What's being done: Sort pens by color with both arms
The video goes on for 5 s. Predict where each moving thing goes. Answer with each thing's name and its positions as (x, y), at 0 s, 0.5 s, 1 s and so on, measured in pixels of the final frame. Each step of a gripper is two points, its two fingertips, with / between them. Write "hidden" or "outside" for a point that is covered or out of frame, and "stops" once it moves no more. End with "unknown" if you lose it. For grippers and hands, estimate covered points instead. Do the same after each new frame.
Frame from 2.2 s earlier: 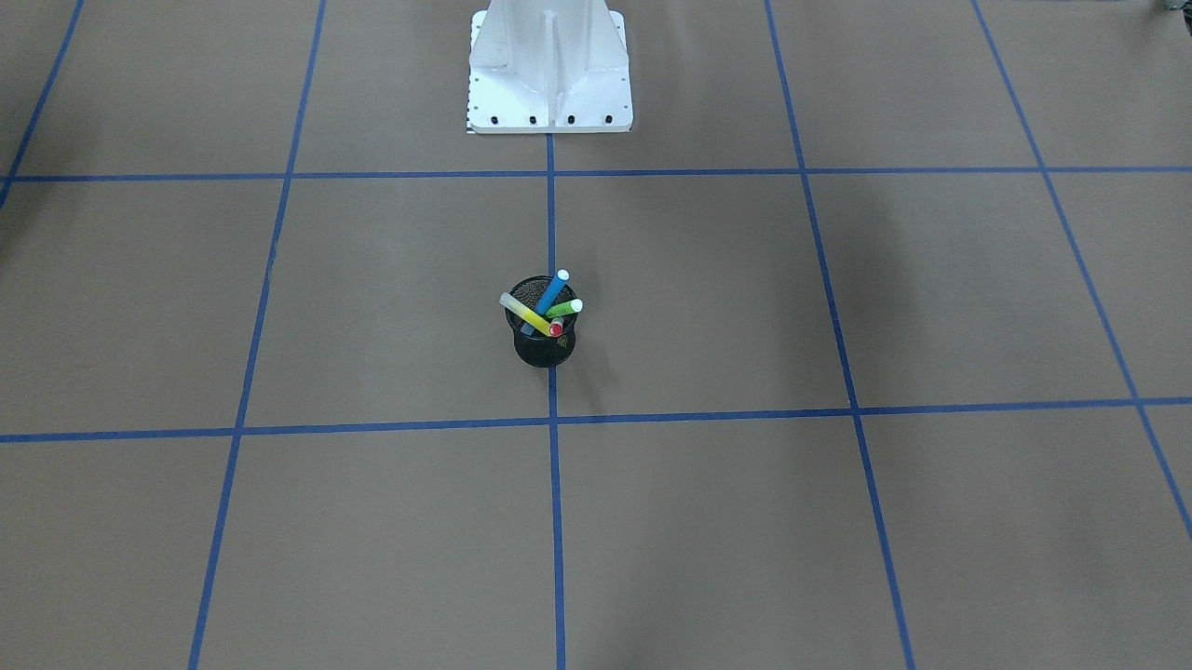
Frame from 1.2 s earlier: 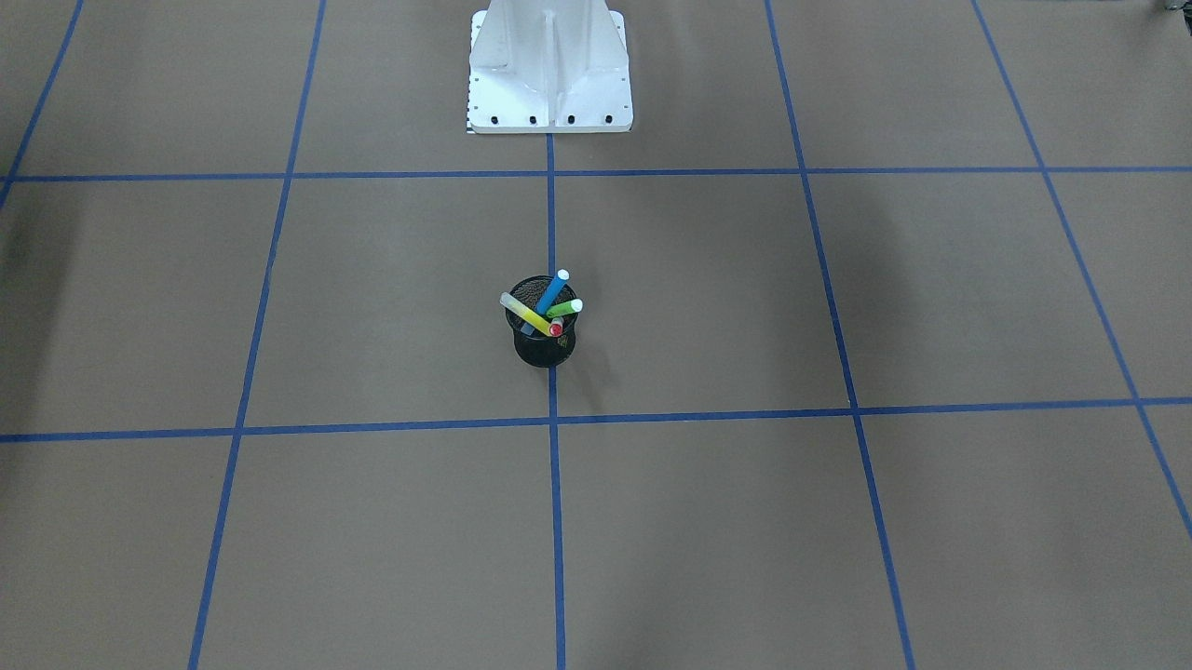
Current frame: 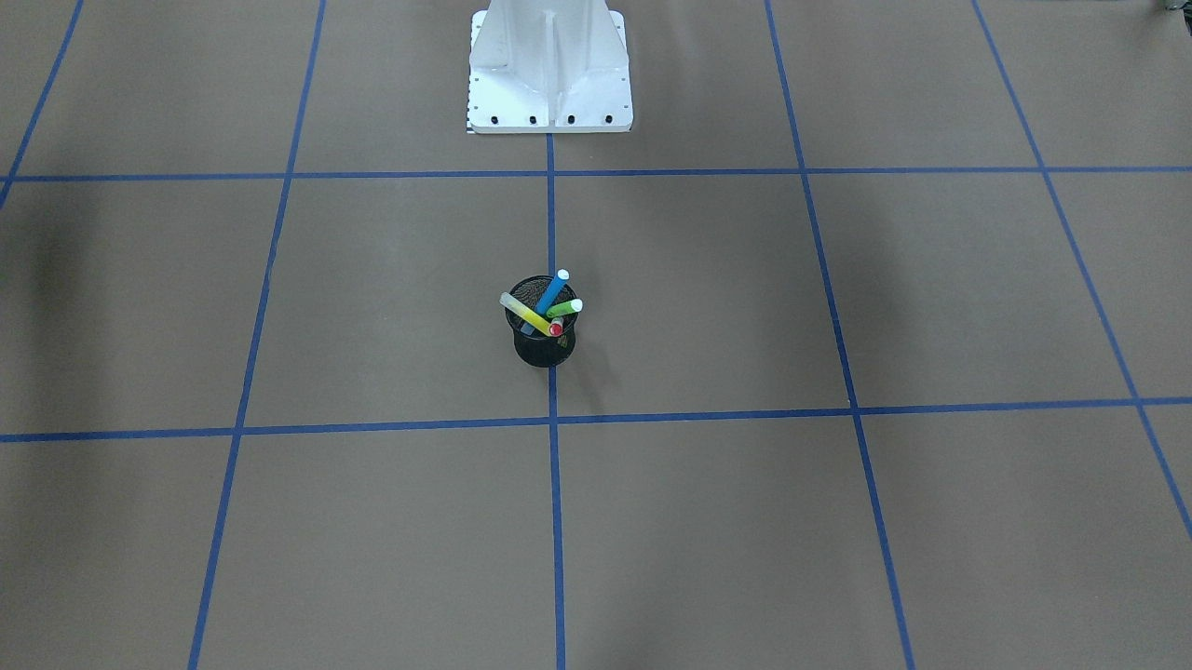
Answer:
robot's right gripper: outside outside outside (161, 377)/(51, 383) (353, 327)/(279, 289) (464, 293)/(411, 244) (530, 272)/(477, 234) (550, 270)/(507, 243) (562, 277)/(521, 253) (565, 272)/(523, 248) (561, 280)/(519, 256)

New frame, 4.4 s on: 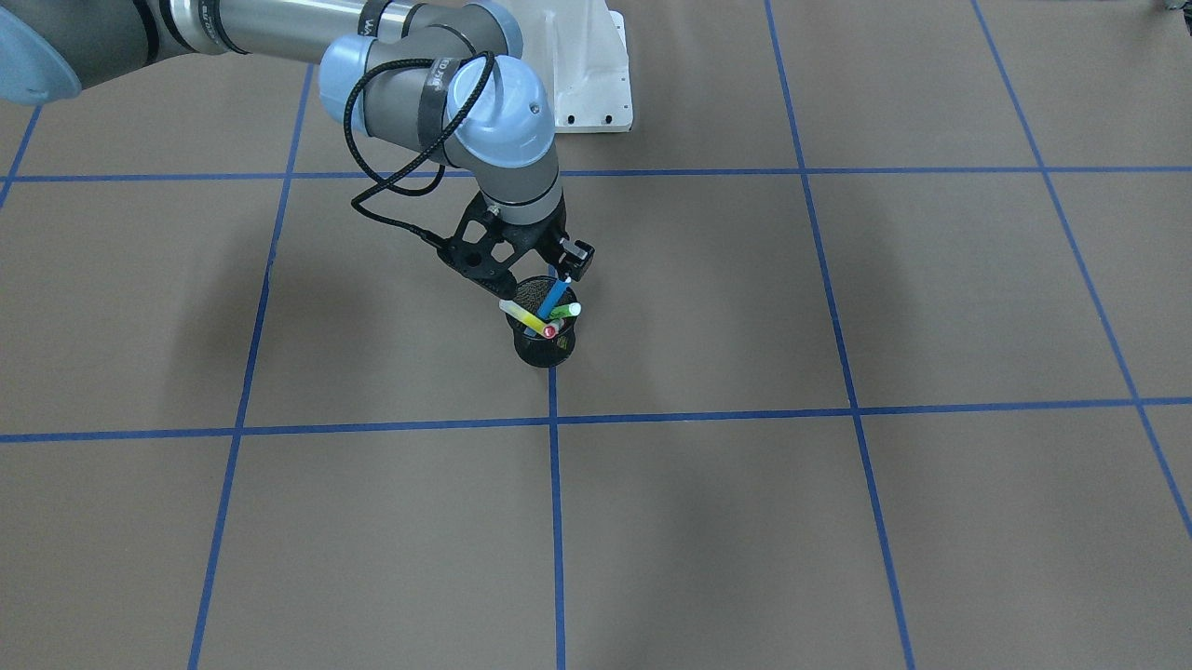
blue pen: (544, 311) (544, 311) (544, 311) (544, 310) (545, 309) (544, 309) (542, 309) (537, 304) (513, 263) (484, 284) (450, 381)
robot's left gripper: outside outside outside outside outside outside outside outside outside (1148, 289)/(1068, 288) (956, 297)/(879, 294)
robot's right gripper: (564, 272)/(523, 248) (562, 277)/(520, 253) (566, 288)/(523, 265) (574, 289)/(533, 266) (570, 283)/(535, 263) (568, 284)/(535, 266) (557, 281)/(543, 273) (555, 281)/(543, 275) (539, 222)/(526, 215) (494, 210)/(479, 205) (430, 308)/(411, 310)

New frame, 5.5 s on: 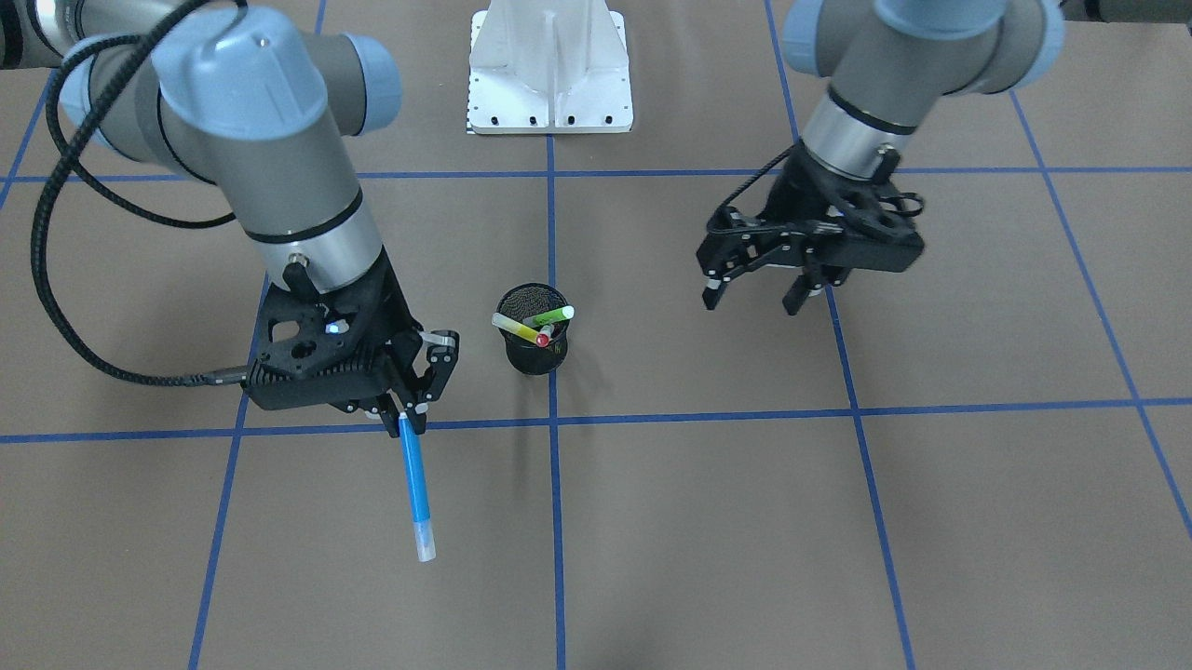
blue pen: (415, 480) (423, 465) (430, 450) (464, 438) (503, 432) (516, 432) (524, 432) stops
red-capped white marker: (542, 341) (542, 341) (542, 341) (541, 341) (541, 341) (543, 341) (543, 335) (541, 323) (538, 311) (568, 352) (597, 393)
green pen: (544, 320) (544, 320) (544, 320) (540, 321) (537, 322) (539, 322) (535, 321) (526, 319) (516, 316) stops
robot's left gripper: (775, 311)/(701, 305) (649, 320)/(577, 314) (585, 339)/(519, 335) (559, 341)/(515, 338) (550, 342)/(521, 340) (557, 350)/(528, 349) (549, 353)/(534, 352) (544, 350)/(530, 349) (541, 317)/(525, 315) (561, 340)/(543, 338) (605, 434)/(586, 435)
robot's right gripper: (421, 431)/(403, 434) (412, 470)/(395, 472) (419, 468)/(400, 469) (415, 480)/(343, 478) (361, 496)/(275, 488) (281, 504)/(193, 484) (270, 502)/(181, 481) (263, 503)/(175, 481) (270, 502)/(183, 480) (312, 458)/(232, 434) (345, 390)/(284, 360)

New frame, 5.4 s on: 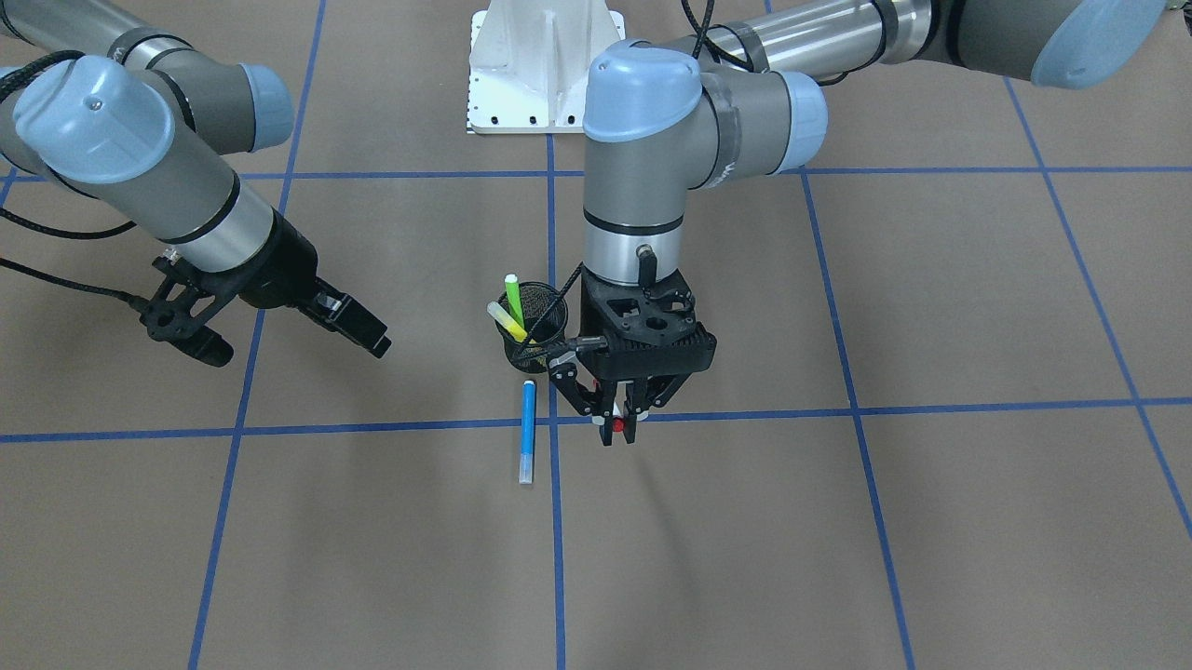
red-capped white marker: (618, 424) hidden hidden (570, 473) stops
robot's left gripper: (626, 437)/(609, 439) (621, 421)/(605, 423) (595, 442)/(579, 445) (583, 447)/(564, 450) (615, 437)/(537, 451) (733, 425)/(650, 433) (896, 409)/(812, 410) (1028, 406)/(942, 403) (1112, 394)/(1025, 390) (1154, 391)/(1066, 385) (1157, 391)/(1068, 385)
robot's right gripper: (385, 347)/(330, 318) (422, 307)/(377, 271) (458, 290)/(420, 260) (488, 275)/(454, 254) (489, 276)/(458, 257) (503, 286)/(471, 267) (526, 299)/(494, 281) (529, 294)/(503, 279) stops

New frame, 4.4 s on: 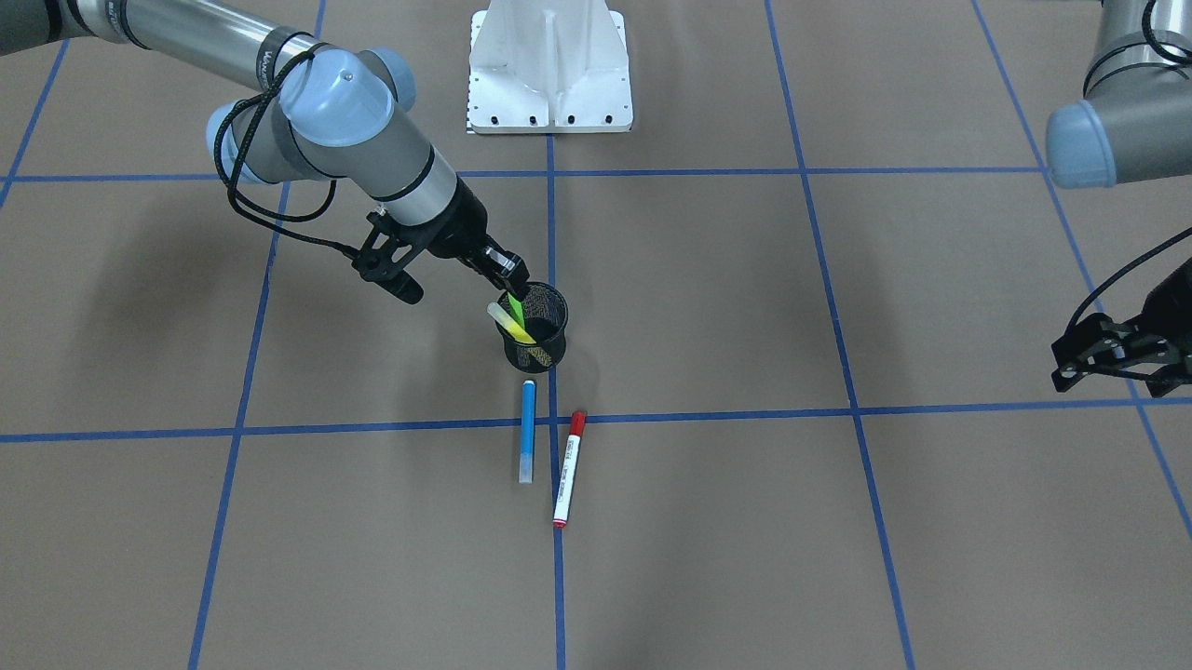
green pen: (520, 318) (523, 317) (525, 316) (526, 315) (527, 315) (528, 316) (530, 315) (532, 312) (534, 310) stops
robot's left gripper: (1152, 391)/(1063, 385) (1157, 391)/(1068, 385) (1157, 391)/(1068, 385) (1157, 390)/(1068, 384) (1157, 390)/(1069, 384) (1157, 390)/(1069, 384) (1153, 387)/(1065, 383) (1152, 385)/(1063, 381) (1175, 364)/(1084, 363) (1177, 377)/(1092, 383) outside/(1168, 402)
robot's right gripper: (524, 296)/(505, 286) (523, 298)/(505, 289) (536, 295)/(506, 281) (540, 288)/(519, 279) (540, 288)/(518, 277) (536, 286)/(524, 280) (537, 284)/(527, 279) (538, 279)/(529, 274) (533, 257)/(524, 252) (528, 234)/(519, 229) (544, 265)/(533, 263)

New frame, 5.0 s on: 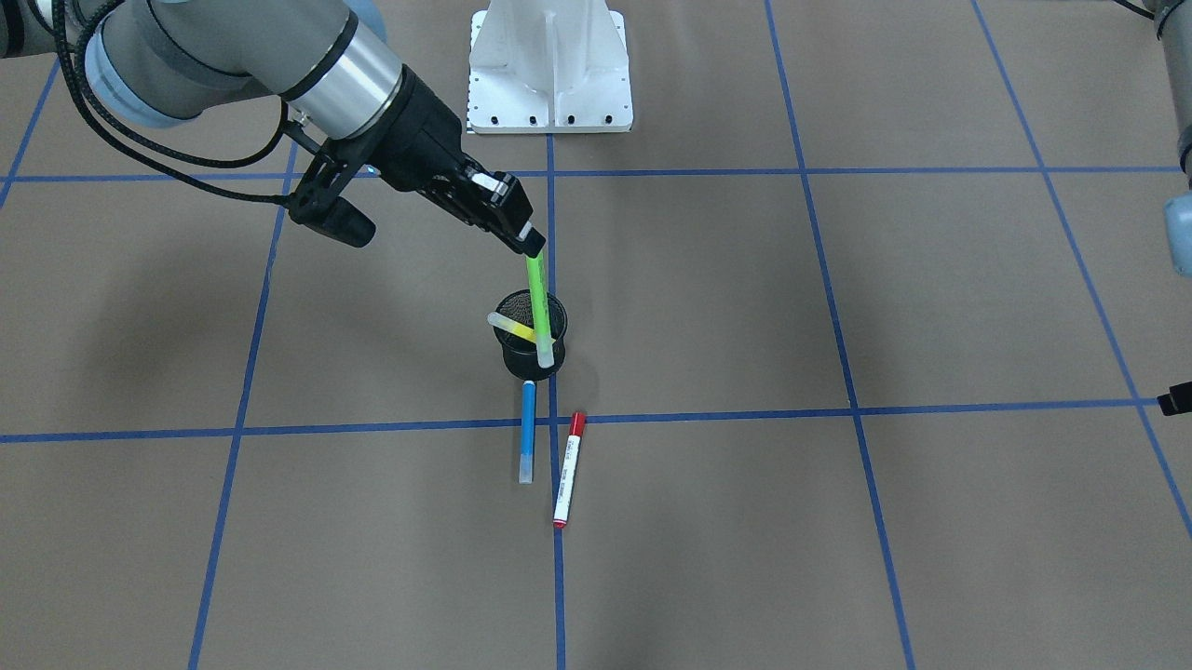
green pen: (540, 305) (574, 369) (608, 433) (620, 454) (614, 436) stops
robot's left gripper: outside/(1166, 404) outside/(1186, 390) outside/(1185, 390) outside/(1182, 391) outside/(1138, 409) (1025, 372)/(970, 407) (856, 351)/(816, 404) (688, 313)/(659, 375) (575, 282)/(560, 344) (512, 289)/(503, 348) (490, 301)/(482, 347)
robot's right gripper: (541, 257)/(530, 255) (580, 380)/(566, 380) (620, 422)/(606, 424) (623, 404)/(608, 406) (626, 408)/(579, 413) (592, 426)/(528, 430) (386, 383)/(321, 390) (176, 402)/(101, 414) (18, 367)/outside outside outside

